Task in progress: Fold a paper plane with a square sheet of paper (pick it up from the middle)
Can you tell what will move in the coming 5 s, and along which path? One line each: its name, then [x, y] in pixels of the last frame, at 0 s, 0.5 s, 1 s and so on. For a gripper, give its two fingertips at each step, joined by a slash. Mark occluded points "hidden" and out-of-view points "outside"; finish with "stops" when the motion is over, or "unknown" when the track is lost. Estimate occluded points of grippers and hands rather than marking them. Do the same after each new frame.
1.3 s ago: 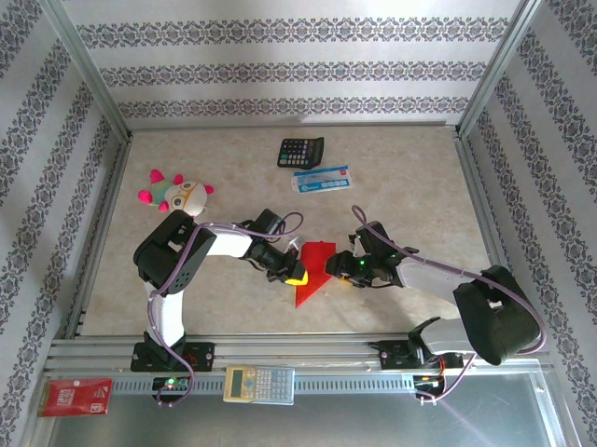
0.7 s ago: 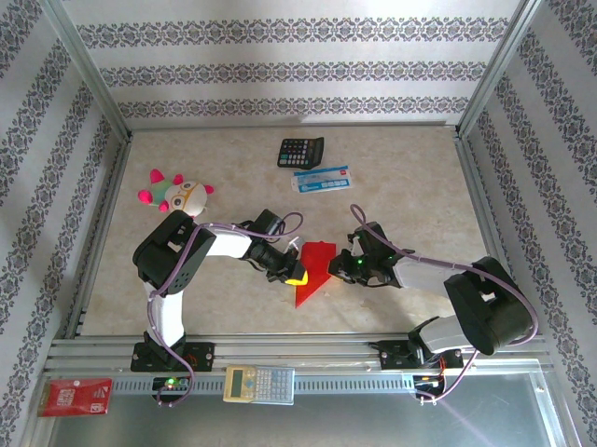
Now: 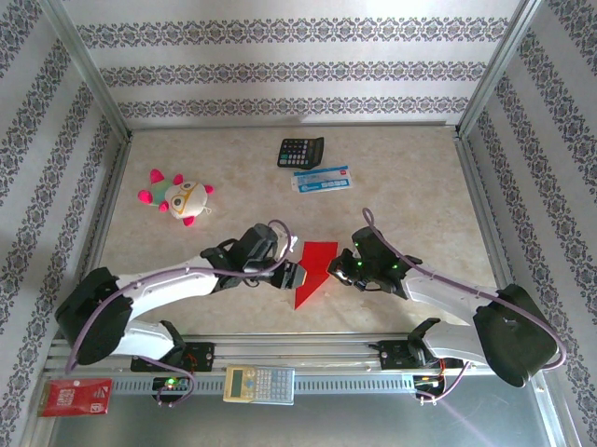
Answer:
robot's left gripper: [294, 272]/[304, 277] [295, 279]/[308, 292] [304, 280]/[313, 291] [310, 283]/[312, 286] [310, 283]/[311, 283] [313, 285]/[313, 285] [319, 282]/[320, 282] [317, 283]/[318, 283] [317, 285]/[317, 285] [314, 284]/[315, 284] [315, 277]/[315, 277]
robot's right gripper: [329, 271]/[329, 271] [326, 268]/[326, 268] [326, 268]/[326, 268] [326, 267]/[326, 267] [326, 266]/[327, 267] [342, 255]/[347, 260] [339, 255]/[345, 259] [335, 261]/[342, 264] [326, 259]/[333, 261] [320, 263]/[327, 264] [326, 257]/[336, 260]

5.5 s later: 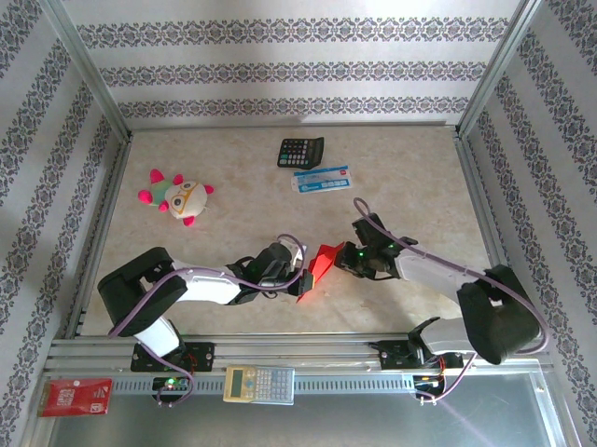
robot's left gripper: [313, 282]/[314, 282] [315, 283]/[317, 284] [311, 284]/[316, 286] [306, 280]/[317, 288] [303, 273]/[316, 286] [306, 276]/[311, 282] [311, 281]/[311, 281] [320, 284]/[321, 284] stops
robot's right gripper: [337, 264]/[343, 267] [330, 261]/[334, 263] [328, 263]/[332, 265] [327, 264]/[330, 266] [324, 261]/[326, 263] [324, 262]/[326, 264] [328, 261]/[330, 263] [343, 260]/[347, 263] [344, 259]/[349, 261] [340, 256]/[346, 259] [326, 264]/[331, 265]

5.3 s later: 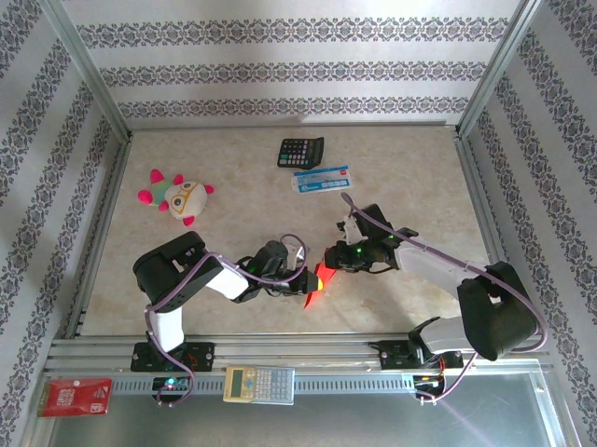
robot's left gripper: [321, 286]/[321, 286] [322, 284]/[322, 284] [322, 284]/[322, 284] [321, 284]/[322, 284] [321, 284]/[321, 284] [321, 284]/[321, 284] [317, 284]/[320, 283] [312, 277]/[315, 276] [323, 290]/[326, 290] [320, 291]/[322, 291] [316, 292]/[319, 291]

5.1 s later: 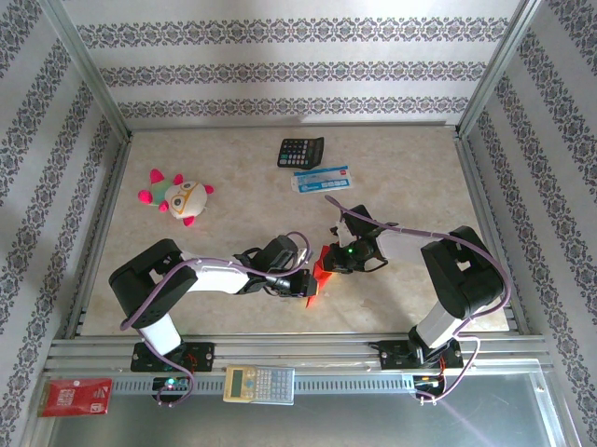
robot's right gripper: [325, 270]/[327, 270] [325, 270]/[327, 270] [325, 269]/[328, 270] [325, 269]/[328, 270] [325, 269]/[328, 270] [325, 269]/[328, 270] [325, 269]/[328, 270] [324, 269]/[327, 269] [322, 271]/[325, 272] [316, 282]/[319, 282] [320, 280]/[323, 281]

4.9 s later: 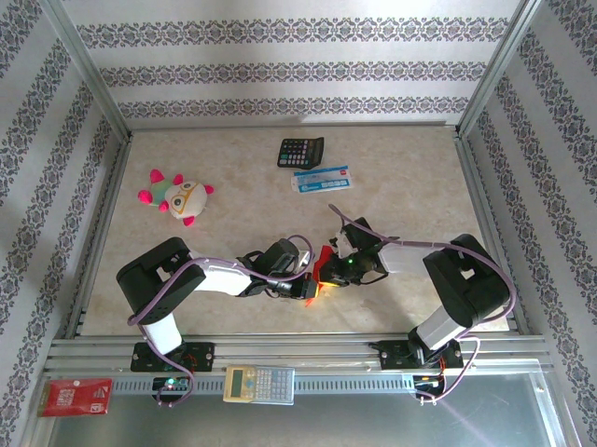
robot's left gripper: [315, 293]/[316, 293] [315, 293]/[316, 293] [316, 293]/[316, 293] [316, 293]/[316, 293] [316, 293]/[316, 293] [316, 293]/[316, 293] [312, 295]/[313, 295] [309, 303]/[309, 303] [309, 308]/[311, 308] [310, 294]/[312, 294] [306, 293]/[310, 293]
robot's right gripper: [320, 281]/[322, 281] [322, 277]/[325, 278] [330, 266]/[332, 267] [343, 248]/[344, 250] [333, 245]/[335, 247] [323, 262]/[324, 262] stops

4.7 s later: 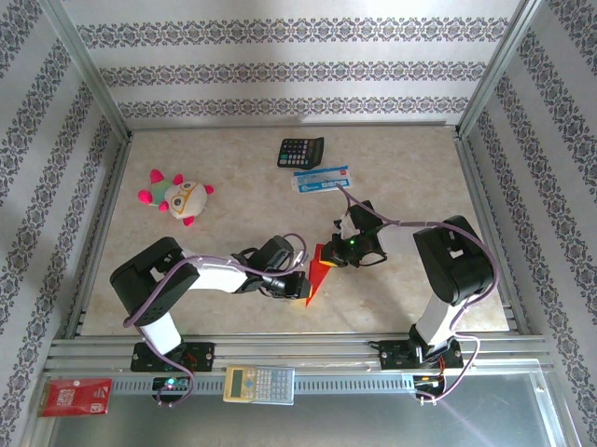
robot's left gripper: [309, 295]/[310, 295] [315, 288]/[319, 288] [313, 293]/[314, 293] [313, 293]/[313, 293] [313, 293]/[313, 293] [313, 293]/[313, 293] [311, 294]/[312, 294] [311, 293]/[314, 293] [320, 286]/[321, 286] [317, 289]/[318, 289] [307, 302]/[308, 302]
robot's right gripper: [321, 261]/[322, 261] [321, 260]/[322, 260] [320, 259]/[321, 259] [316, 258]/[318, 259] [317, 270]/[319, 271] [329, 253]/[331, 255] [339, 233]/[341, 234] [317, 262]/[319, 263] stops

